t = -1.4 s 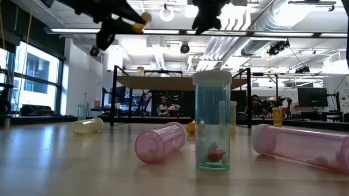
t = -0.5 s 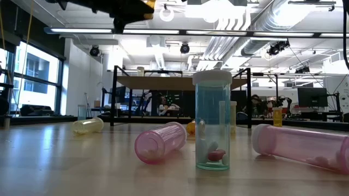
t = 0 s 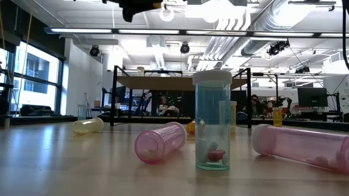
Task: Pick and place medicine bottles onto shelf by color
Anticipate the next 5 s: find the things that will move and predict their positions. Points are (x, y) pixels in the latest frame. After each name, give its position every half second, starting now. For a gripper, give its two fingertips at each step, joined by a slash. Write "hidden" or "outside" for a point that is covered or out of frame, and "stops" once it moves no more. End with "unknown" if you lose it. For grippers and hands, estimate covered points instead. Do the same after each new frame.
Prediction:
orange pill bottle: (158, 2) (158, 1) (158, 1) (167, 1) (181, 1) (196, 1) (193, 32) (192, 58) (193, 71) (193, 74) (193, 74)
robot's left gripper: (162, 6)/(163, 1) (162, 3)/outside (162, 4)/outside (162, 4)/outside (159, 9)/outside (157, 15)/(161, 7) (155, 19)/(160, 11) (154, 21)/(159, 14) stops
robot's right gripper: outside outside outside outside outside outside (189, 34)/(192, 36) (190, 55)/(192, 56) (188, 68)/(190, 69) (189, 71)/(191, 72) (189, 73)/(192, 73)

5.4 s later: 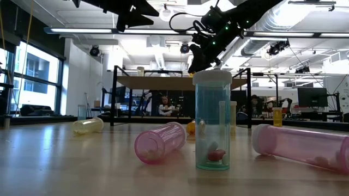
robot's left gripper: (154, 23)/(159, 16) (154, 23)/(159, 16) (153, 25)/(158, 18) (150, 35)/(155, 29) (118, 44)/(125, 40) (80, 62)/(91, 59) (71, 82)/(84, 81) (73, 92)/(85, 92) (76, 100)/(88, 101) (75, 105)/(87, 106) (80, 106)/(87, 107)
robot's right gripper: (189, 73)/(192, 73) (188, 71)/(192, 73) (187, 65)/(191, 66) (188, 54)/(191, 55) (192, 50)/(195, 51) stops

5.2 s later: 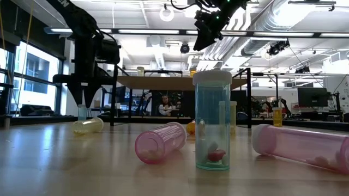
light blue pill bottle: (82, 113) (84, 108) (92, 92) (105, 68) (117, 41) (136, 35) (154, 42) (161, 56) (164, 66) (164, 72) (164, 73)
robot's left gripper: (80, 106)/(86, 107) (80, 104)/(85, 105) (89, 84)/(94, 85) (99, 65)/(104, 66) (113, 36)/(118, 35) (132, 29)/(136, 28) (150, 37)/(154, 35) (159, 50)/(162, 49) (161, 60)/(164, 59) (162, 66)/(165, 66) (162, 68)/(165, 68)
robot's right gripper: (194, 50)/(198, 51) (194, 50)/(198, 51) (194, 50)/(198, 51) (194, 50)/(198, 51) (194, 50)/(198, 51) (198, 43)/(202, 43) (202, 42)/(205, 42) (206, 43)/(210, 43) stops

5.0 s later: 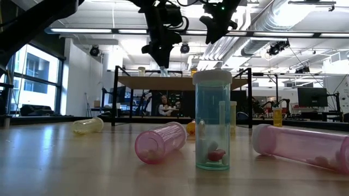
robot's left gripper: (162, 68)/(165, 68) (163, 69)/(167, 68) (163, 68)/(167, 68) (163, 66)/(167, 65) (161, 58)/(166, 56) (158, 44)/(161, 42) (154, 48)/(157, 46) (166, 57)/(169, 56) (167, 64)/(168, 64) (166, 69)/(166, 69) (166, 70)/(166, 70)

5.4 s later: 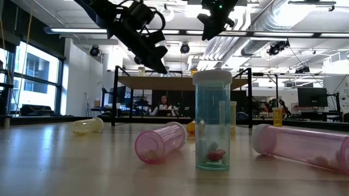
robot's left gripper: (166, 73)/(166, 73) (166, 75)/(166, 75) (166, 78)/(166, 78) (166, 78)/(166, 78) (165, 76)/(165, 76) (165, 67)/(165, 67) (156, 35)/(156, 35) (150, 7)/(152, 4) (148, 2)/outside outside outside
robot's right gripper: (203, 40)/(208, 40) (203, 40)/(208, 40) (203, 40)/(208, 40) (203, 40)/(208, 40) (203, 40)/(208, 40) (202, 39)/(206, 39) (208, 29)/(212, 30) (225, 37)/(230, 40) (243, 33)/(248, 39) (229, 21)/(234, 30) (234, 31)/(238, 40)

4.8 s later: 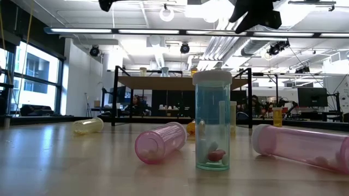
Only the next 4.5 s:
robot's left gripper: outside outside outside outside outside (135, 0)/outside (138, 6)/outside stops
robot's right gripper: (232, 24)/(237, 34) (235, 47)/(240, 55) (251, 58)/(257, 63) (274, 56)/(280, 60) (265, 72)/(271, 81) (266, 84)/(272, 93) (269, 87)/(269, 92) (258, 107)/(257, 107) (237, 130)/(240, 129) (227, 125)/(232, 124)

